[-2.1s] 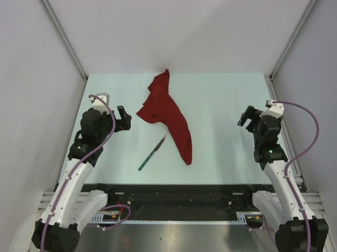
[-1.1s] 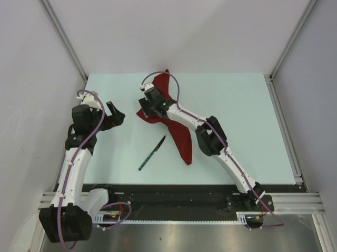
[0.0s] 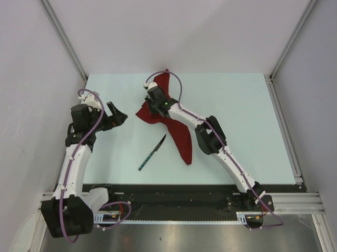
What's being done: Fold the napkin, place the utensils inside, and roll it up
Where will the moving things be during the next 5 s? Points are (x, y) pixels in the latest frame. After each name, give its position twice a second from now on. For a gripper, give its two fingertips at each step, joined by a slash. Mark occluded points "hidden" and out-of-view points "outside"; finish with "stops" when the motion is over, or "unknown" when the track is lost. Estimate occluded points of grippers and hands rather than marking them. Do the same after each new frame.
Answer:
dark red cloth napkin: (168, 113) (171, 109) (175, 108) (186, 111) (195, 114) stops
robot's left gripper: (112, 120)/(126, 116) (129, 124)/(141, 119) (134, 119)/(143, 114) (141, 118)/(151, 114) (190, 152)/(198, 157) (191, 161)/(200, 166) (176, 145)/(185, 146) (165, 149)/(175, 151) (159, 154)/(169, 156) (164, 161)/(171, 164) (168, 153)/(174, 155)
robot's right gripper: (151, 109)/(151, 109) (162, 105)/(162, 105) (209, 96)/(209, 96) (236, 103)/(236, 103) (250, 106)/(250, 106) (251, 117)/(252, 117) (255, 116)/(263, 123) (254, 132)/(259, 138) (254, 128)/(257, 132) (255, 127)/(255, 127) (255, 127)/(255, 127)

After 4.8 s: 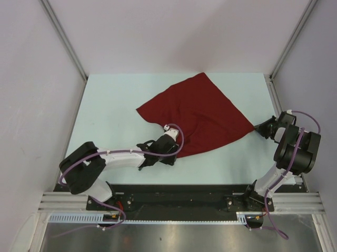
dark red cloth napkin: (197, 115) (196, 114) (193, 106) (203, 98) (204, 94) (206, 93) (211, 110) (213, 125) (219, 124) stops
robot's left gripper: (167, 156)/(175, 159) (170, 153)/(170, 153) (150, 106)/(150, 106) (120, 75)/(120, 75) (141, 72)/(141, 72) (120, 66)/(120, 66) (133, 63)/(133, 63) (162, 70)/(170, 72) (142, 72)/(158, 73) (124, 91)/(142, 91) (120, 110)/(137, 108)
robot's right gripper: (255, 127)/(255, 127) (255, 127)/(255, 127) (270, 90)/(270, 90) (301, 65)/(301, 65) (276, 72)/(276, 72) (315, 68)/(315, 68) (315, 62)/(315, 62) (264, 78)/(268, 81) (251, 75)/(265, 81) (174, 127)/(182, 124) (163, 150)/(167, 146)

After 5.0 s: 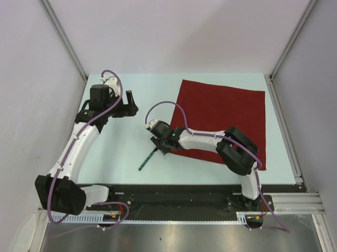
dark red cloth napkin: (219, 124) (219, 124) (219, 124) (219, 124) (219, 124) (223, 121) (230, 117) (235, 114) (237, 113) stops
robot's right gripper: (163, 150)/(167, 146) (164, 150)/(168, 147) (163, 151)/(166, 148) (164, 150)/(165, 149) (164, 150)/(164, 150) (201, 118)/(201, 118) (233, 110)/(233, 110) (248, 98)/(248, 98) (255, 93)/(255, 93) (257, 92)/(257, 92) (260, 88)/(260, 88)

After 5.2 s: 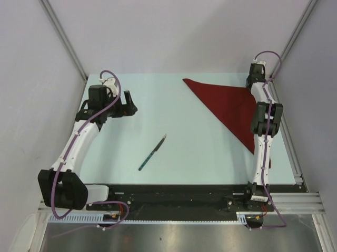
knife with green handle: (153, 152) (153, 152) (153, 152) (153, 152) (153, 152) (153, 152) (152, 146) (151, 145) (151, 145) (155, 143) (187, 127)
robot's left gripper: (120, 111)/(136, 109) (120, 111)/(136, 109) (120, 110)/(136, 108) (114, 107)/(132, 105) (113, 105)/(130, 104) stops
robot's right gripper: (260, 88)/(260, 88) (260, 90)/(268, 91) (243, 82)/(257, 85) (156, 134)/(165, 136) (141, 151)/(149, 154) (144, 156)/(153, 159) (147, 141)/(155, 144) (148, 145)/(156, 145) (154, 155)/(157, 154) (157, 154)/(157, 153) (190, 134)/(191, 134)

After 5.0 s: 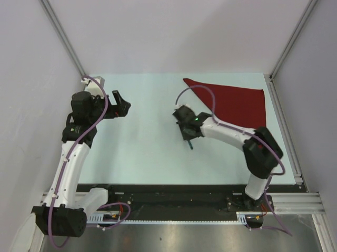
dark red cloth napkin: (240, 112) (240, 112) (240, 112) (240, 112) (240, 112) (240, 112) (240, 112) (240, 112) (240, 112) (237, 113) (223, 119)
knife with green handle: (184, 129) (220, 108) (224, 108) (226, 114) (226, 117) (226, 117) (226, 117) (226, 117) (226, 117) (223, 118) (207, 122)
robot's right gripper: (187, 138)/(188, 137) (224, 114)/(225, 114) (230, 113)/(231, 113) (232, 121)/(232, 120) (231, 122)/(232, 122) (230, 121)/(235, 118) (218, 112)/(224, 108) (220, 119)/(223, 117) (222, 120)/(224, 119) (221, 120)/(221, 120) (203, 124)/(203, 124)

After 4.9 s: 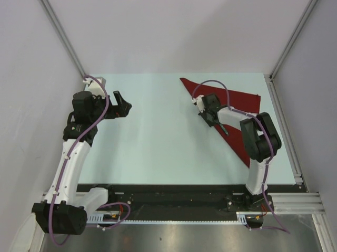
dark red cloth napkin: (232, 115) (203, 127) (193, 130) (192, 130) (192, 130) (192, 130) (192, 130) (192, 130) (192, 127) (191, 124) (190, 122)
knife with green handle: (217, 119) (184, 129) (176, 134) (175, 134) (175, 134) (175, 134) (175, 134) (175, 134) (175, 134) hidden hidden
robot's left gripper: (113, 106)/(130, 105) (114, 106)/(130, 105) (114, 106)/(131, 105) (117, 108)/(133, 106) (120, 108)/(135, 106) stops
robot's right gripper: (211, 122)/(211, 122) (180, 132)/(180, 132) (171, 141)/(177, 136) (182, 177)/(191, 172) (194, 185)/(200, 182) (196, 190)/(201, 188) (200, 190)/(203, 189) (203, 188)/(203, 188) (196, 159)/(196, 159) (180, 131)/(180, 131) (174, 123)/(174, 123)

